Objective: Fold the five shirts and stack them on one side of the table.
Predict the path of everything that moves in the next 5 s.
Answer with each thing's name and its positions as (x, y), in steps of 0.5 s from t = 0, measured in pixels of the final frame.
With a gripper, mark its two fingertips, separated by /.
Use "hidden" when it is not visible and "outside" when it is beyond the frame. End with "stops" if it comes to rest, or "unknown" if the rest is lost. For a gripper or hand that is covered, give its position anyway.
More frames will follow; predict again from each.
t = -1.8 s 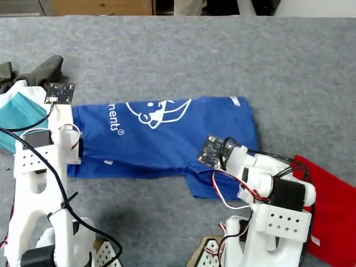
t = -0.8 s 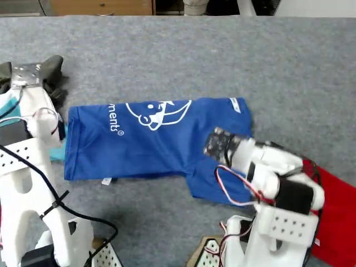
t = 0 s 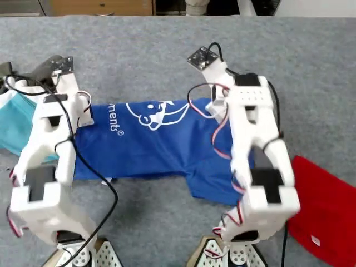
blue printed T-shirt: (164, 143) (164, 142) (163, 141) (163, 141) (163, 141) (163, 141) (163, 141) (163, 141) (163, 141) (162, 140) (159, 137)
left gripper: (87, 127)/(83, 129) (81, 118)/(77, 120) (73, 104)/(70, 106) (77, 113)/(73, 115) (65, 110)/(61, 112) (57, 115)/(53, 116) (69, 142)/(65, 144) stops
right gripper: (227, 117)/(230, 115) (234, 115)/(238, 113) (239, 100)/(242, 98) (238, 111)/(241, 109) (239, 106)/(243, 104) (239, 114)/(242, 111) (228, 171)/(230, 162) (221, 193)/(224, 179) (218, 192)/(220, 184) (219, 180)/(219, 177) (216, 153)/(216, 150)

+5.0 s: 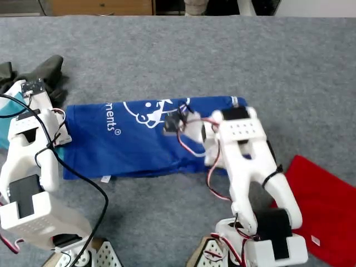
blue printed T-shirt: (159, 137) (155, 133) (155, 132) (155, 132) (155, 132) (155, 132) (155, 132) (155, 132) (156, 132) (161, 131) (167, 129)
left gripper: (69, 145)/(65, 146) (69, 145)/(65, 146) (69, 145)/(65, 146) (69, 145)/(65, 146) (69, 145)/(65, 146) (68, 144)/(62, 146) (72, 143)/(57, 149) (79, 142)/(55, 153) (87, 138)/(66, 148) (97, 129)/(82, 135) (107, 119)/(99, 122)
right gripper: (216, 153)/(216, 150) (204, 110)/(205, 107) (206, 105)/(207, 102) (210, 117)/(212, 112) (213, 106)/(215, 102) (228, 99)/(231, 96) (240, 110)/(243, 109) (242, 123)/(246, 122) (245, 124)/(249, 123) (262, 124)/(266, 123) (278, 124)/(282, 124)

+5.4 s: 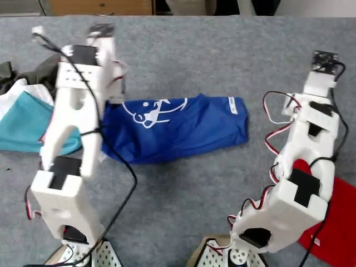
blue printed T-shirt: (171, 128) (182, 127) (193, 126) (202, 126) (201, 126) (200, 126) stops
left gripper: (115, 111)/(112, 111) (158, 115)/(155, 115) (201, 119)/(198, 118) (227, 117)/(221, 117) (188, 101)/(177, 101) (180, 109)/(176, 109) (163, 105)/(159, 106) (126, 92)/(122, 94) stops
right gripper: (291, 124)/(295, 125) (298, 125)/(302, 127) (305, 126)/(308, 128) (310, 127)/(314, 129) (310, 127)/(314, 129) (305, 126)/(309, 128) (271, 119)/(275, 119) (200, 103)/(203, 101) (201, 112)/(204, 110) (220, 124)/(224, 122) (217, 121)/(221, 118)

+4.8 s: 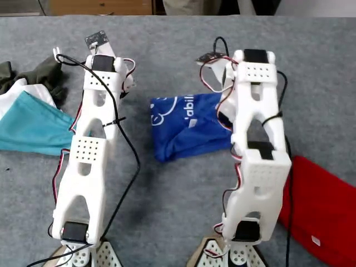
blue printed T-shirt: (198, 125) (198, 125) (198, 125) (198, 125) (198, 125) (198, 125) (199, 126) (199, 127) (200, 129) (201, 130) (202, 131)
right gripper: (225, 125)/(228, 123) (206, 114)/(210, 111) (205, 117)/(209, 115) (226, 130)/(229, 128) (204, 110)/(208, 108) (207, 112)/(210, 110) (224, 129)/(227, 126) (226, 123)/(229, 121) (227, 124)/(230, 122) (229, 128)/(232, 126) (230, 131)/(233, 129)

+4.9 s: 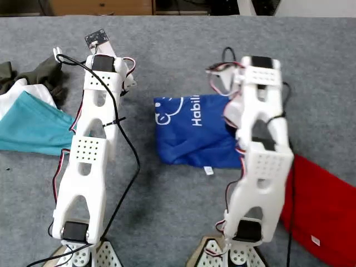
left gripper: (126, 94)/(122, 96) (126, 94)/(122, 95) (126, 94)/(122, 95) (127, 94)/(123, 96) (128, 95)/(124, 96) (129, 96)/(125, 97) (169, 104)/(165, 104) (175, 105)/(171, 106) (171, 105)/(167, 106) (168, 106)/(164, 106) (168, 106)/(164, 106)
right gripper: (231, 132)/(234, 130) (227, 128)/(231, 126) (224, 125)/(227, 123) (225, 120)/(228, 118) (231, 112)/(235, 110) (238, 103)/(241, 102) (235, 103)/(238, 102) (235, 101)/(239, 99) (237, 97)/(240, 96) (239, 93)/(242, 92) (235, 103)/(238, 102)

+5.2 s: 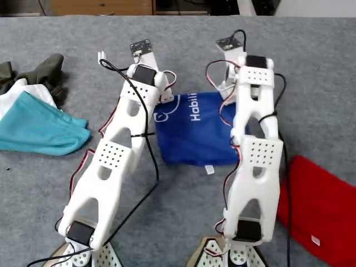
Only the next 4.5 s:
left gripper: (168, 106)/(164, 106) (168, 106)/(164, 106) (167, 106)/(163, 106) (167, 107)/(164, 107) (172, 118)/(164, 118) (177, 129)/(164, 128) (177, 133)/(162, 132) stops
right gripper: (233, 107)/(236, 106) (240, 94)/(243, 93) (243, 101)/(246, 100) (232, 123)/(235, 122) (236, 122)/(239, 121) (240, 121)/(243, 120) (242, 120)/(245, 119) (245, 120)/(248, 119) (245, 132)/(249, 130) (240, 150)/(245, 147)

